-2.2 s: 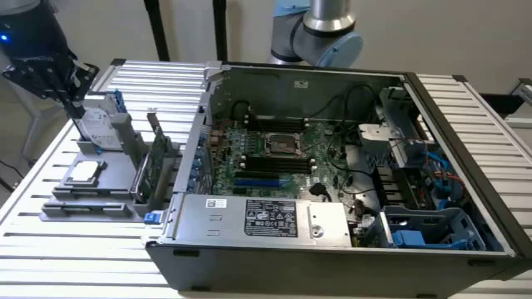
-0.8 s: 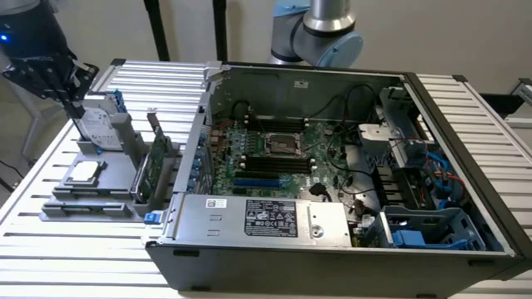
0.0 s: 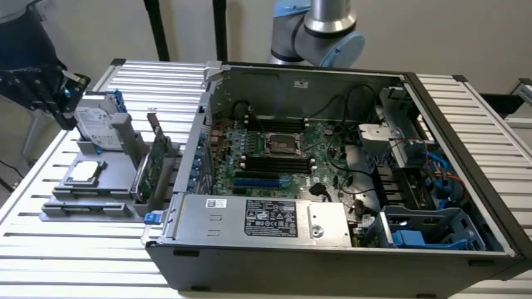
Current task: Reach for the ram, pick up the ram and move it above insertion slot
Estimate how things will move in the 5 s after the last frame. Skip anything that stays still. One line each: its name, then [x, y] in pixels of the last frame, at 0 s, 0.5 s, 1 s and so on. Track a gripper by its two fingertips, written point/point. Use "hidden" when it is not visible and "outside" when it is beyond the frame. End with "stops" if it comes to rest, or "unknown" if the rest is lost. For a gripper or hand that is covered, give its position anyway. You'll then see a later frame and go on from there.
gripper: [74, 123]/[74, 123] [68, 133]/[67, 133] [61, 144]/[60, 144] [58, 147]/[58, 147] stops

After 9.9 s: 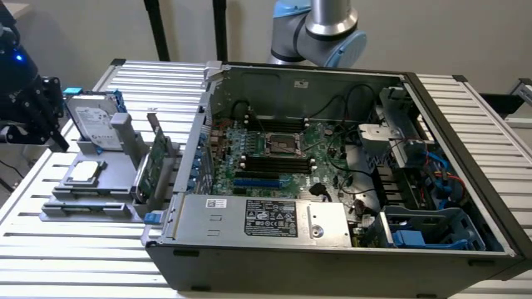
gripper: [63, 150]/[63, 150] [63, 150]/[63, 150] [64, 149]/[62, 152] [65, 148]/[60, 158] [67, 153]/[60, 167] [67, 161]/[60, 175] [68, 167]/[61, 182] [71, 171]/[64, 185] [74, 175]/[67, 189] [76, 178]/[70, 192] [78, 181]/[72, 195]

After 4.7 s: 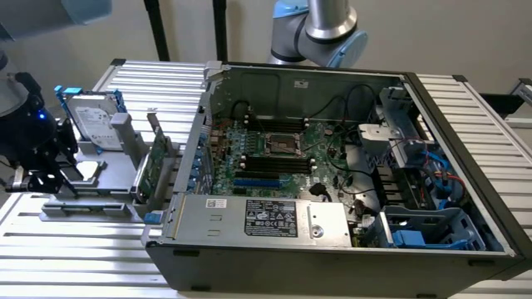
gripper: [77, 179]/[71, 193] [79, 183]/[73, 196] [80, 185]/[75, 199] [81, 188]/[75, 202] [81, 190]/[75, 203] [82, 195]/[76, 208] [85, 199]/[79, 213] [89, 201]/[84, 215] stops

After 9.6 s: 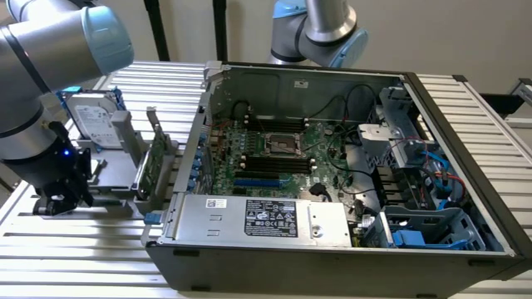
green RAM stick: [83, 202] [79, 197] [74, 192] [72, 185] [77, 176] [84, 168] [91, 159] [100, 149] [110, 139] [121, 129] [139, 125]
gripper: [88, 205]/[87, 207] [85, 201]/[84, 203] [81, 194]/[80, 196] [77, 187]/[76, 189] [80, 179]/[79, 181] [87, 171]/[86, 173] [95, 162]/[94, 164] [104, 152]/[103, 154] [114, 141]/[113, 143] [126, 129]/[125, 131] [142, 125]/[141, 127]

